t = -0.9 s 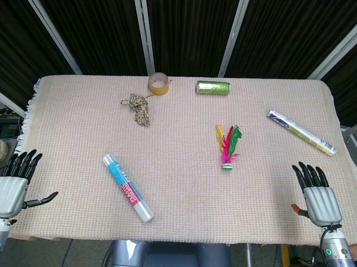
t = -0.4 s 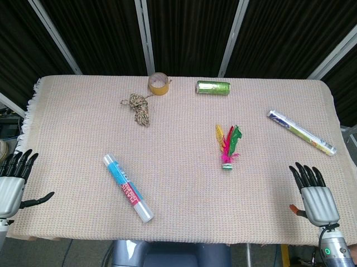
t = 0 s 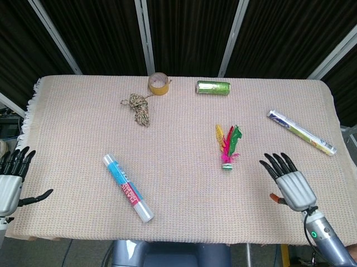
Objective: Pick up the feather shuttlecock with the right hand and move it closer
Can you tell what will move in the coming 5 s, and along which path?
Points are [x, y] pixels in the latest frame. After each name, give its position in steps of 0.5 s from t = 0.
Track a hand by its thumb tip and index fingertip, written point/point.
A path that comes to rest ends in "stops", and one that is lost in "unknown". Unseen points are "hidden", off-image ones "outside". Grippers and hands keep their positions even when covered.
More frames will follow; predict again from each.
colorful feather shuttlecock: [228, 147] [228, 147] [228, 147] [228, 147] [232, 146] [243, 143] [260, 154] [270, 174] [263, 183] [253, 198] [248, 205]
left robot hand: [53, 190]/[36, 151] [54, 185]/[37, 148] [53, 182]/[35, 147] [53, 180]/[33, 146] [51, 178]/[32, 145] [50, 178]/[31, 144] [54, 182]/[37, 148] [60, 187]/[47, 152] [64, 190]/[53, 154] [66, 195]/[57, 157] [65, 199]/[57, 159]
right robot hand: [270, 194]/[259, 161] [250, 174]/[237, 152] [243, 159]/[228, 144] [238, 154]/[223, 139] [232, 150]/[220, 135] [238, 146]/[227, 134] [252, 159]/[243, 147] [262, 178]/[253, 164] [254, 188]/[245, 174] [244, 201]/[233, 184] [239, 207]/[223, 188]

